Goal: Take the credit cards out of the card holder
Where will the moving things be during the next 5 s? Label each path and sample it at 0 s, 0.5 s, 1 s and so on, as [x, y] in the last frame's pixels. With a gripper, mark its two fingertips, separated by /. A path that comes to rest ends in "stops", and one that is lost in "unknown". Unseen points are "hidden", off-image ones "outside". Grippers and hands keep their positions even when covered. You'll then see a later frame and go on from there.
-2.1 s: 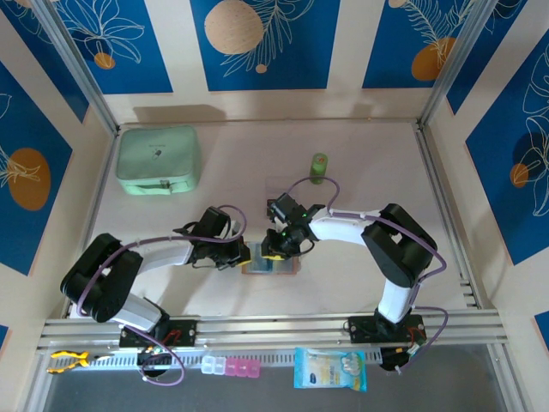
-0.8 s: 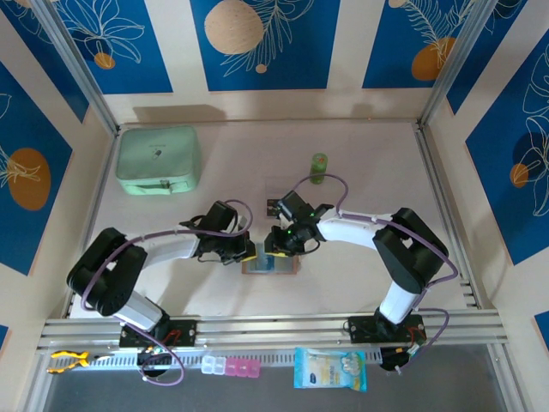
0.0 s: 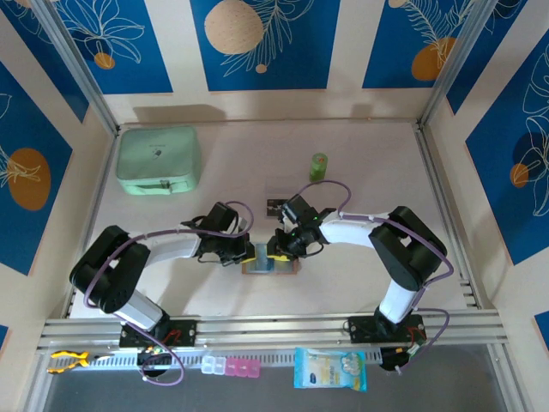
blue credit card: [265, 257] [265, 257] [265, 257] [268, 257] [276, 257] [277, 257] [279, 249] [283, 236] [287, 223] [287, 208] [286, 194]
robot's left gripper: [254, 258]/[255, 258] [254, 258]/[255, 258] [254, 258]/[254, 258] [254, 258]/[254, 258] [254, 258]/[254, 258] [254, 258]/[254, 258] [254, 258]/[255, 258] [254, 258]/[255, 257] [253, 257]/[254, 257] [250, 253]/[251, 252] [243, 251]/[244, 251]
robot's right gripper: [270, 255]/[276, 256] [270, 256]/[274, 257] [271, 256]/[273, 257] [276, 254]/[277, 254] [284, 254]/[286, 254] [285, 253]/[287, 253] [282, 254]/[285, 254] [283, 253]/[284, 253] [292, 229]/[293, 229] [297, 202]/[297, 202] [292, 192]/[292, 192]

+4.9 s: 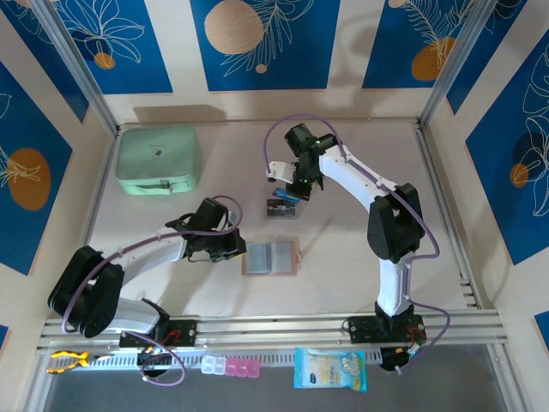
robot's right gripper: [293, 193]/[293, 193] [289, 183]/[289, 183] [290, 193]/[290, 188] [286, 182]/[287, 175] [284, 200]/[287, 183] [286, 186]/[289, 170] [285, 179]/[290, 163] [286, 185]/[291, 169] [283, 180]/[290, 165] [266, 206]/[272, 202] [270, 242]/[270, 242]

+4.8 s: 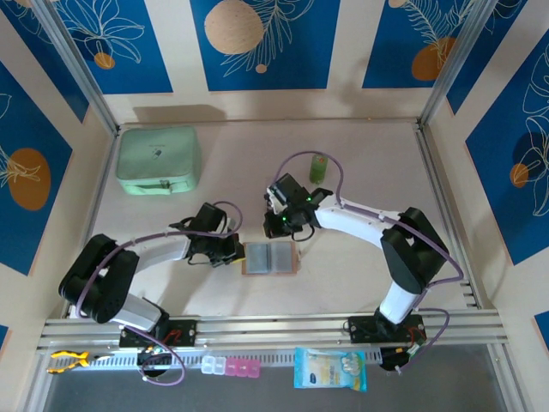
robot's left gripper: [244, 258]/[245, 258] [244, 261]/[244, 261] [244, 261]/[244, 261] [244, 261]/[244, 261] [244, 261]/[244, 261] [243, 257]/[243, 256] [250, 256]/[254, 254] [253, 258]/[259, 256] [259, 253]/[263, 251] [273, 247]/[280, 245] [279, 248]/[287, 245]
robot's right gripper: [269, 232]/[269, 231] [263, 251]/[263, 251] [258, 258]/[262, 259] [261, 258]/[268, 259] [264, 258]/[271, 259] [265, 258]/[271, 259] [268, 258]/[273, 259] [268, 257]/[273, 259] [269, 250]/[275, 253] [287, 237]/[293, 240] [295, 238]/[302, 242]

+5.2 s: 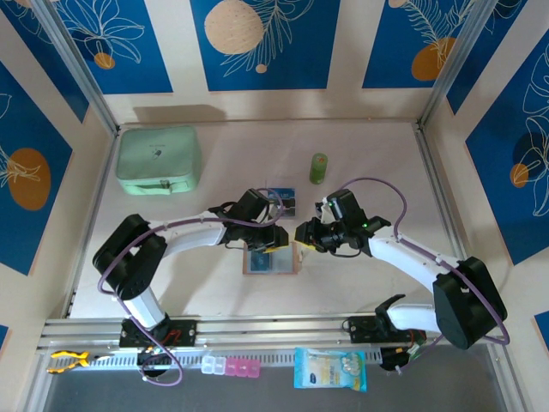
robot's left gripper: [279, 248]/[287, 245] [268, 248]/[272, 246] [252, 251]/[253, 250] [251, 253]/[251, 253] [251, 256]/[251, 256] [251, 256]/[251, 256] [251, 256]/[251, 256] [251, 256]/[251, 256] [250, 257]/[250, 257] [250, 258]/[250, 258] [254, 253]/[254, 253]
robot's right gripper: [295, 238]/[302, 242] [285, 249]/[289, 250] [271, 256]/[273, 256] [274, 258]/[275, 259] [268, 254]/[273, 256] [266, 255]/[271, 256] [264, 255]/[268, 257] [266, 255]/[271, 257] [267, 255]/[273, 257] [270, 255]/[277, 257] [272, 252]/[278, 254]

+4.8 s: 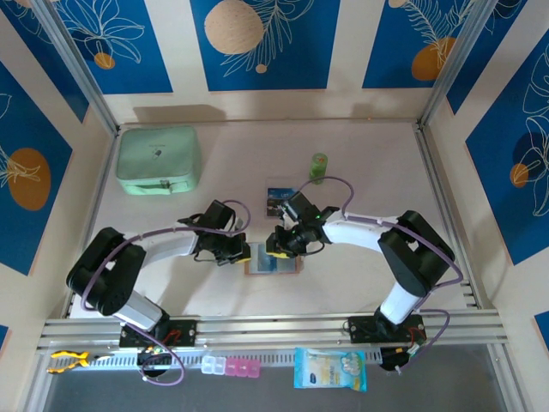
blue credit card: [267, 257] [268, 257] [268, 257] [267, 257] [267, 257] [270, 256] [273, 255] [276, 255] [277, 255] [279, 253] [281, 245]
robot's left gripper: [249, 257]/[249, 257] [259, 257]/[259, 257] [257, 259]/[257, 259] [257, 259]/[257, 259] [256, 258]/[257, 258] [256, 258]/[257, 258] [256, 258]/[257, 258] [256, 259]/[256, 259] [260, 258]/[260, 258] [258, 258]/[258, 258] [255, 258]/[255, 258]
robot's right gripper: [269, 251]/[276, 253] [273, 254]/[279, 256] [274, 255]/[279, 257] [273, 257]/[276, 258] [273, 254]/[274, 254] [284, 252]/[284, 252] [285, 251]/[285, 252] [281, 253]/[283, 253] [281, 255]/[281, 255] [283, 252]/[283, 252] [287, 244]/[287, 243]

